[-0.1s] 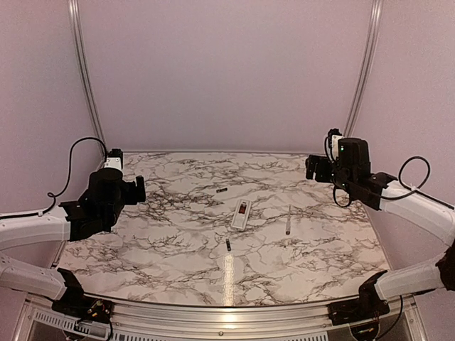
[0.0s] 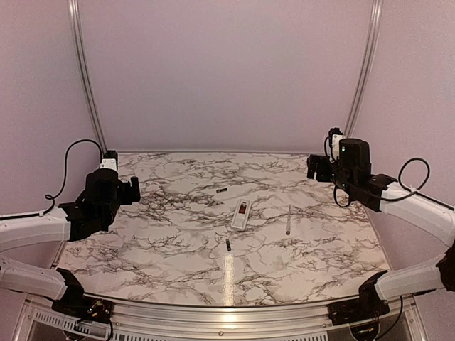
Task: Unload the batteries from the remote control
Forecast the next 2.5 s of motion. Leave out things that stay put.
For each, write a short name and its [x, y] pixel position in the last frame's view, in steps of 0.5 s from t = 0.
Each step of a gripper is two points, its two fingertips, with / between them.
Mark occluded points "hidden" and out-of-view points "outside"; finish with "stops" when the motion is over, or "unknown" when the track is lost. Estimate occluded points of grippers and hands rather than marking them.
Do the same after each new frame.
robot's left gripper: [106, 179]/[135, 178] [93, 179]/[120, 177] [89, 186]/[114, 182] [86, 183]/[111, 180] stops
robot's right gripper: [309, 160]/[335, 162] [320, 162]/[346, 165] [336, 180]/[360, 184] [335, 181]/[358, 184] [330, 184]/[354, 184] [326, 197]/[350, 195]

